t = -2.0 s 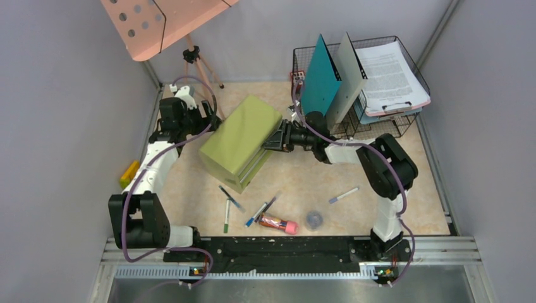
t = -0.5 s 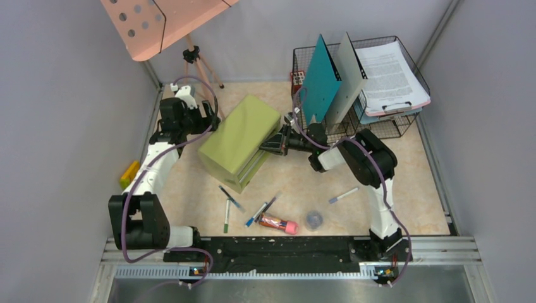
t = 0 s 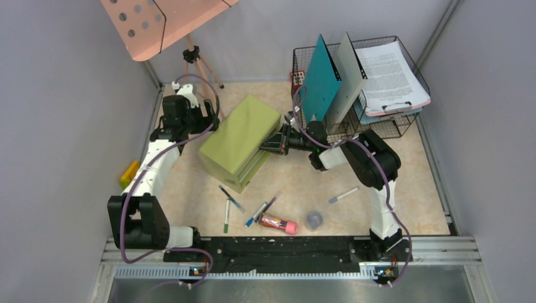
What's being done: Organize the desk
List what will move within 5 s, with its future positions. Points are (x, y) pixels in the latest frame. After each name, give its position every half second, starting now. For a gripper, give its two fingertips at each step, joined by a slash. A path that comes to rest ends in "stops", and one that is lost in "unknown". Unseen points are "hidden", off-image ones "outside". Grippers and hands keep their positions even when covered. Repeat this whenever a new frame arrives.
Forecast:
robot's left gripper: (200, 124)/(220, 122) (196, 127)/(217, 123) (197, 131)/(217, 128) (202, 121)/(226, 125) (248, 127)/(267, 142) (246, 124)/(266, 140) stops
robot's right gripper: (258, 146)/(258, 146) (260, 145)/(260, 146) (263, 146)/(263, 147) (263, 147)/(263, 147) (263, 147)/(264, 147) (264, 146)/(264, 147) (266, 148)/(266, 148) (271, 150)/(271, 150) (272, 148)/(272, 148) (272, 153)/(277, 154) (269, 148)/(273, 150)

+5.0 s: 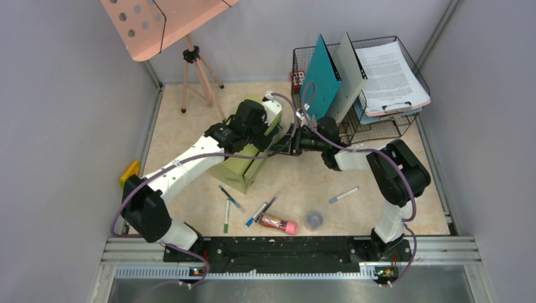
green drawer: (255, 151) (254, 151) (252, 151) (248, 150) (248, 150) (247, 150) (246, 149) (246, 149) stops
robot's left gripper: (245, 122)/(265, 138) (245, 122)/(265, 138) (245, 122)/(265, 138) (239, 122)/(259, 138) (238, 123)/(258, 138) (236, 124)/(257, 139) (214, 117)/(238, 126) (207, 114)/(231, 120) (216, 116)/(239, 121) stops
robot's right gripper: (269, 148)/(273, 150) (266, 145)/(270, 147) (267, 146)/(268, 147) (267, 145)/(267, 145) (263, 140)/(266, 142) (261, 142)/(263, 144) (258, 142)/(260, 144) (257, 142)/(258, 144) (255, 141)/(256, 143) stops

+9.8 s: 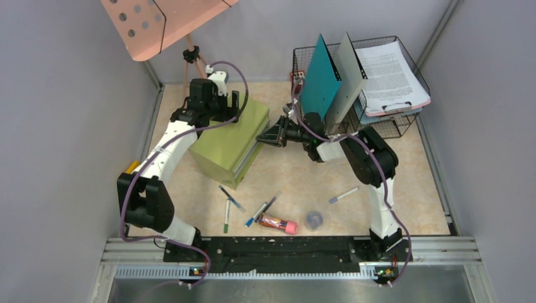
green drawer: (242, 146) (246, 148) (250, 148) (252, 149) (252, 149) (252, 149) (253, 149) (256, 150) stops
robot's left gripper: (219, 112)/(240, 115) (219, 112)/(240, 115) (219, 112)/(240, 115) (219, 112)/(240, 115) (215, 114)/(237, 118) (214, 115)/(237, 118) (213, 115)/(236, 119) (212, 115)/(235, 118) (208, 114)/(231, 117) (195, 115)/(219, 117) (194, 117)/(218, 120)
robot's right gripper: (256, 138)/(257, 139) (261, 141)/(261, 141) (268, 144)/(268, 144) (270, 144)/(271, 144) (271, 141)/(276, 137) (258, 140)/(261, 135) (255, 150)/(258, 144) (262, 152)/(265, 146) (283, 142)/(293, 125) (336, 197)/(339, 178) (343, 203)/(343, 185)

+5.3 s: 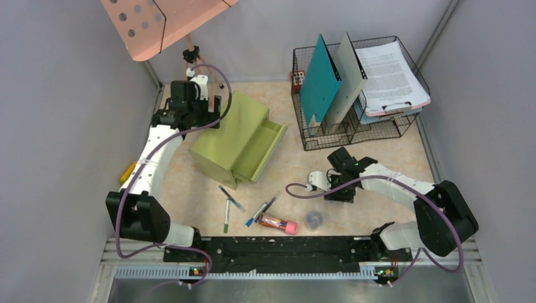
dark pen: (265, 209) (265, 209) (265, 209) (265, 209) (265, 209) (265, 209) (265, 209) (265, 209) (264, 207) (268, 199) (277, 177)
white marker with blue cap: (256, 214) (256, 214) (256, 214) (256, 214) (256, 214) (256, 214) (256, 214) (256, 214) (252, 210) (244, 202) (244, 203)
robot's left gripper: (193, 118)/(218, 120) (185, 120)/(210, 122) (176, 122)/(201, 122) (171, 122)/(197, 122) (169, 124)/(195, 122) (168, 123)/(194, 121) (171, 129)/(197, 128) stops
robot's right gripper: (343, 200)/(343, 190) (335, 179)/(335, 178) (294, 143)/(294, 142) (265, 139)/(265, 138) (264, 147)/(257, 139) (266, 150)/(262, 136) (287, 193)/(283, 181) (282, 201)/(278, 191) (279, 199)/(276, 192) (284, 197)/(284, 196) (303, 174)/(303, 173)

